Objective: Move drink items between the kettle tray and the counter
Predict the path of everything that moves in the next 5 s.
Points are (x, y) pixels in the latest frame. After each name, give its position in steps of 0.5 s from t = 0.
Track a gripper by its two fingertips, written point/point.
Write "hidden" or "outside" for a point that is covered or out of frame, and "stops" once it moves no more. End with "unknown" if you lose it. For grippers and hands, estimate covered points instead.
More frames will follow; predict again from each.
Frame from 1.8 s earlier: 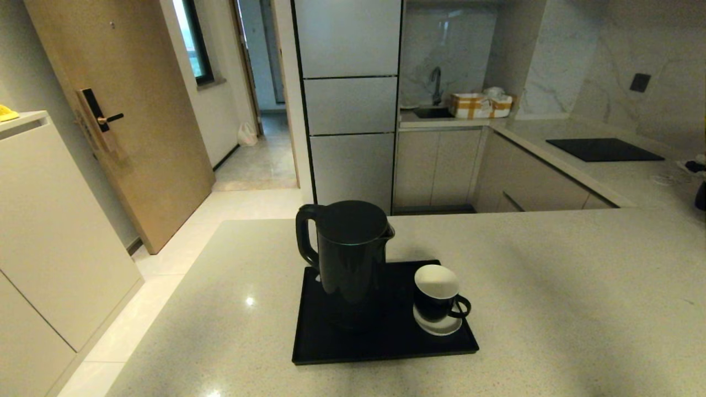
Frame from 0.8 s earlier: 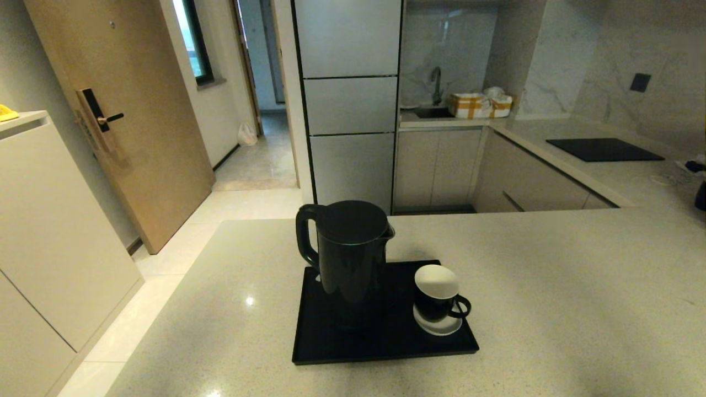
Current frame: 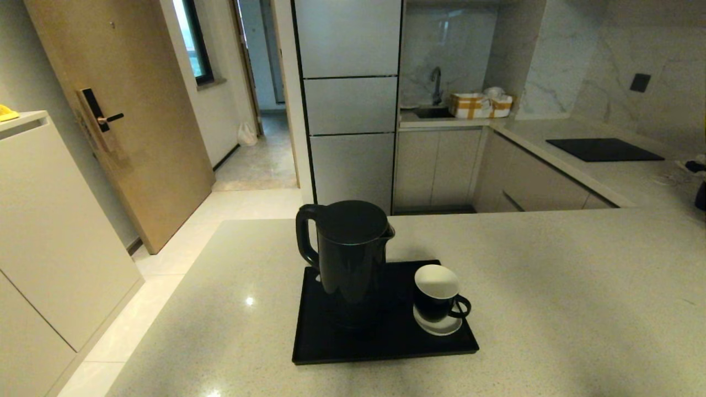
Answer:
robot's right gripper: outside outside (636, 396)/(637, 396) (551, 352)/(553, 352) (535, 351)/(536, 351) (497, 321)/(498, 321) (476, 329)/(477, 328) (479, 324)/(486, 320) (466, 335)/(494, 318) (448, 331)/(483, 313) (436, 317)/(473, 299)

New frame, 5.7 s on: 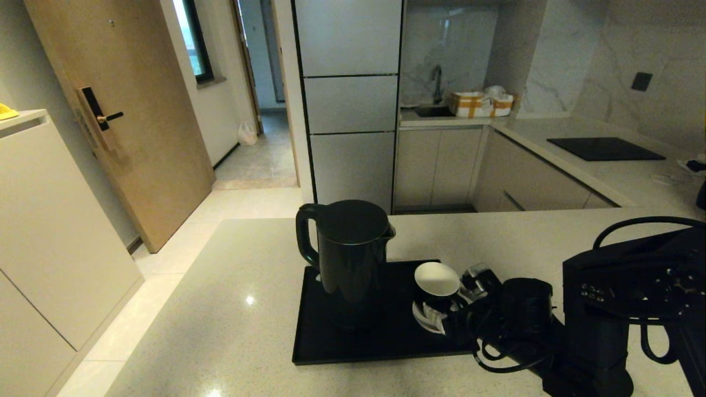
black mug with white interior: (439, 290) (438, 289) (437, 289) (436, 289) (435, 288) (435, 287) (435, 287) (436, 286) (431, 277) stops
small white saucer: (436, 313) (436, 313) (436, 313) (436, 313) (436, 311) (436, 310) (436, 310) (436, 310) (432, 298) (429, 292) (429, 292)
robot's right gripper: (426, 305)/(464, 287) (425, 308)/(462, 290) (420, 306)/(457, 287) (418, 302)/(454, 283) (416, 301)/(452, 282) (417, 299)/(454, 281) (417, 299)/(454, 281) (418, 298)/(455, 279) (422, 296)/(451, 281) (435, 288)/(439, 285) (435, 288)/(439, 286)

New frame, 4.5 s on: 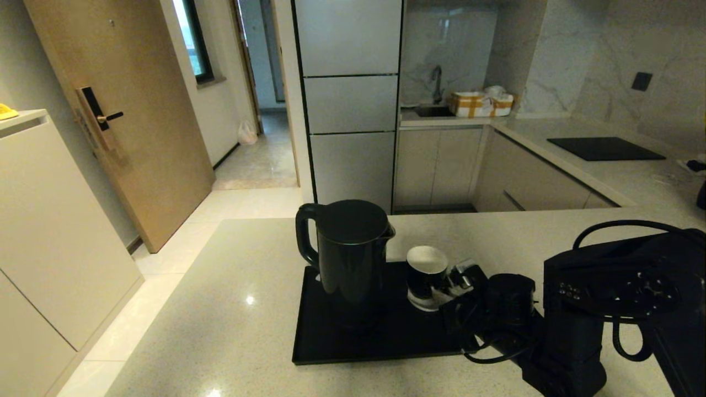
black mug with white interior: (428, 272) (428, 272) (430, 273) (450, 265) (465, 267) (490, 270) (496, 273) stops
robot's right gripper: (434, 288)/(440, 285) (435, 288)/(439, 286) (438, 287)/(442, 285) (457, 283)/(463, 280) (475, 283)/(481, 281) (498, 285)/(504, 284) (509, 291)/(515, 290) (509, 298)/(515, 298) (502, 301)/(522, 299) (495, 308)/(532, 302) (505, 297)/(551, 291)

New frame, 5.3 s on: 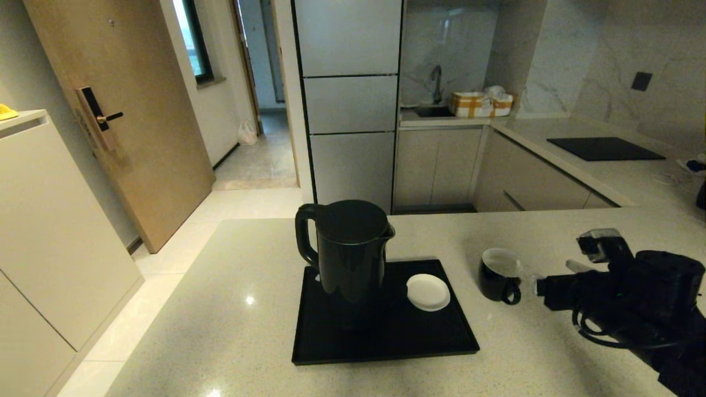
robot's left gripper: outside outside outside outside outside outside outside outside outside (2, 335)/(80, 361) (140, 298)/(198, 312)
robot's right gripper: (518, 265)/(571, 260) (550, 222)/(589, 219) outside outside stops

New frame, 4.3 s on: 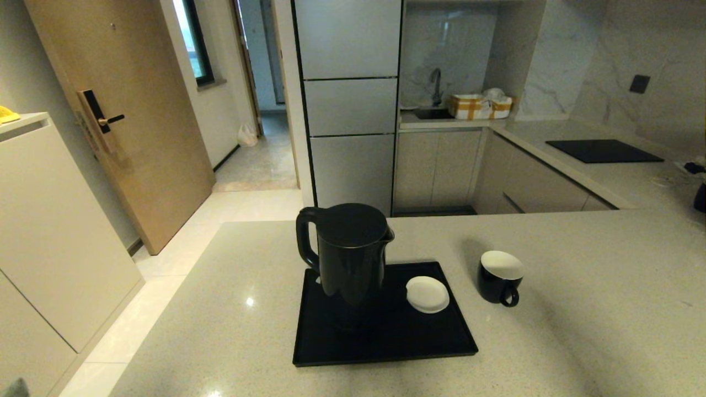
robot's left gripper: outside/(29, 373) (106, 309)/(171, 326) (185, 292)/(235, 305) (212, 293)/(257, 307) (228, 280)/(269, 295) (241, 255)/(284, 270) (253, 229)/(294, 244) (264, 217)/(303, 232) (280, 220)/(318, 237) (286, 219)/(322, 236) (286, 218)/(321, 236)

